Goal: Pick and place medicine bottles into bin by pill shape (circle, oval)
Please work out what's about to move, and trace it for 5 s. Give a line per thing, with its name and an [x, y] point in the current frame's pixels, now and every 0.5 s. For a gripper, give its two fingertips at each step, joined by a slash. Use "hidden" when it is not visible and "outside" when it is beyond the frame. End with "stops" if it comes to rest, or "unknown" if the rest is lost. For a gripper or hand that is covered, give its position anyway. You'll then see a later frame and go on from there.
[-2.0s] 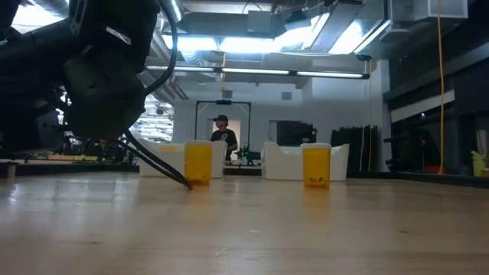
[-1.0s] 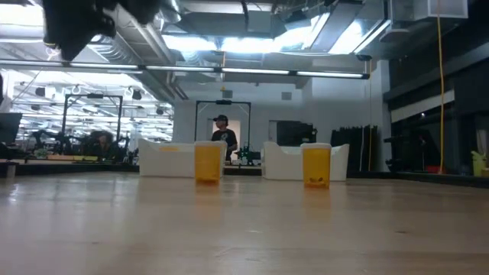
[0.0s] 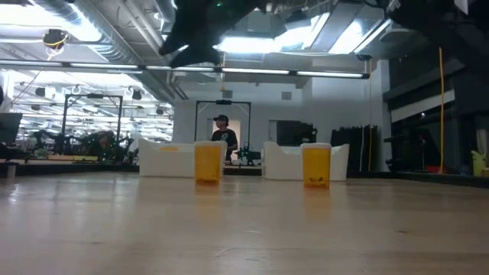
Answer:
robot's left gripper: [72, 2]/outside [49, 22]/[38, 3] outside outside outside outside outside outside outside outside outside
robot's right gripper: [161, 53]/[170, 66] [131, 57]/[141, 68] [167, 47]/[180, 61] outside/[267, 7] outside outside/[308, 4] stops

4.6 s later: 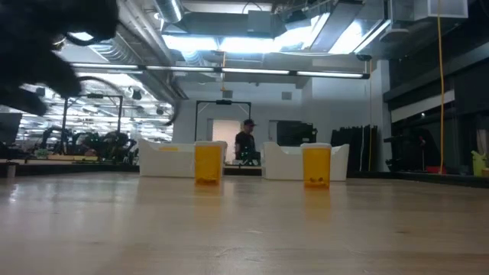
robot's left gripper: outside outside outside outside outside outside [46, 135]/[46, 135] [110, 40]/[110, 40] [105, 33]/[105, 33] [69, 51]/[69, 51] [61, 24]/[61, 24]
robot's right gripper: outside/[309, 4] outside/[308, 5] outside/[308, 5] outside/[308, 5] outside/[308, 5] outside/[307, 5] outside/[309, 6] outside outside/[230, 13] outside/[140, 4] [122, 101]/[156, 116]

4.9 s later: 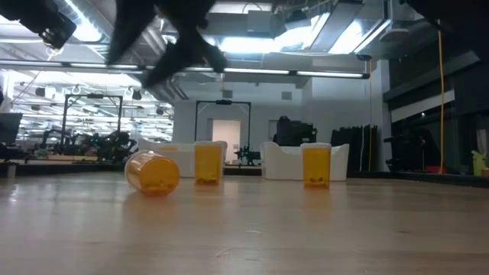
amber pill bottle with white cap: [152, 173] [148, 174] [146, 174] [153, 173] [157, 174] [166, 174] [167, 174] [159, 173] [155, 172] stops
robot's right gripper: [108, 66]/[142, 88] [127, 122]/[162, 134] [128, 160]/[165, 167] [122, 183]/[159, 188] [130, 187]/[167, 192] [141, 192]/[178, 197] [143, 187]/[180, 192] [128, 175]/[161, 182] [122, 173]/[163, 183] [108, 165]/[153, 176] [118, 169]/[158, 177]

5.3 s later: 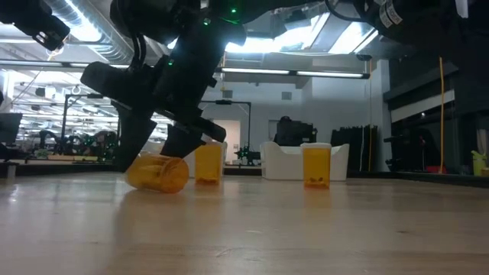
amber pill bottle with white cap: [157, 173] [142, 164] [154, 71] [189, 48] [203, 87] [201, 103] [199, 119] [194, 128] [189, 132] [188, 139] hidden
robot's left gripper: [58, 30]/[58, 30] [58, 30]/[58, 30] [57, 31]/[57, 31] [54, 37]/[54, 37] [55, 39]/[55, 39] [57, 40]/[57, 40] stops
robot's right gripper: [122, 170]/[154, 177] [111, 159]/[143, 170] [133, 64]/[159, 72] [176, 37]/[202, 42] [194, 72]/[218, 78] [183, 93]/[203, 97] [179, 103]/[198, 107] [186, 116]/[204, 119] [181, 118]/[200, 121] [181, 118]/[199, 122] [180, 109]/[194, 112]

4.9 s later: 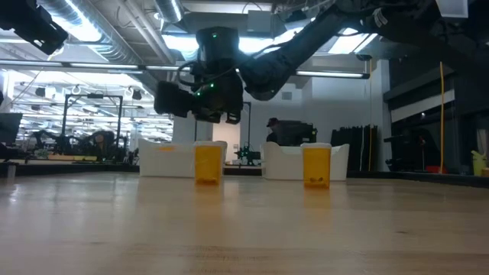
robot's left gripper: [59, 41]/[59, 41] [59, 41]/[59, 41] [59, 41]/[59, 41] [59, 41]/[59, 41] [59, 41]/[59, 41] [79, 60]/[79, 60] [127, 26]/[127, 26] [139, 46]/[139, 46] [138, 57]/[138, 57] stops
robot's right gripper: [181, 113]/[196, 116] [181, 81]/[196, 82] [230, 48]/[247, 52] [302, 49]/[329, 55] [303, 61]/[338, 64] [285, 65]/[331, 69] [284, 65]/[329, 69] [286, 65]/[329, 69] [310, 105]/[351, 101] [305, 149]/[341, 143] [301, 169]/[334, 164]

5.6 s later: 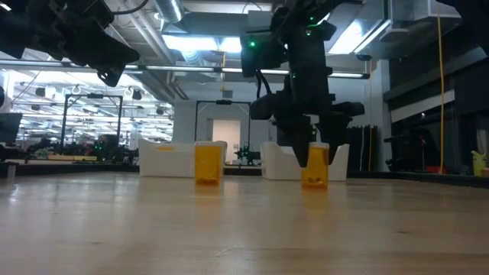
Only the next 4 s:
amber pill bottle with white cap: [315, 166] [251, 102] [207, 83] [178, 89] [206, 122] [204, 121] [212, 133] [213, 137] [212, 138]
robot's left gripper: [139, 58]/[139, 58] [139, 60]/[139, 60] [138, 60]/[138, 60] [136, 67]/[136, 67] stops
robot's right gripper: [304, 168]/[328, 166] [242, 103]/[262, 111] [195, 60]/[208, 73] [172, 81]/[184, 96] [198, 119]/[213, 128] [196, 117]/[211, 126] [206, 133]/[221, 138] stops

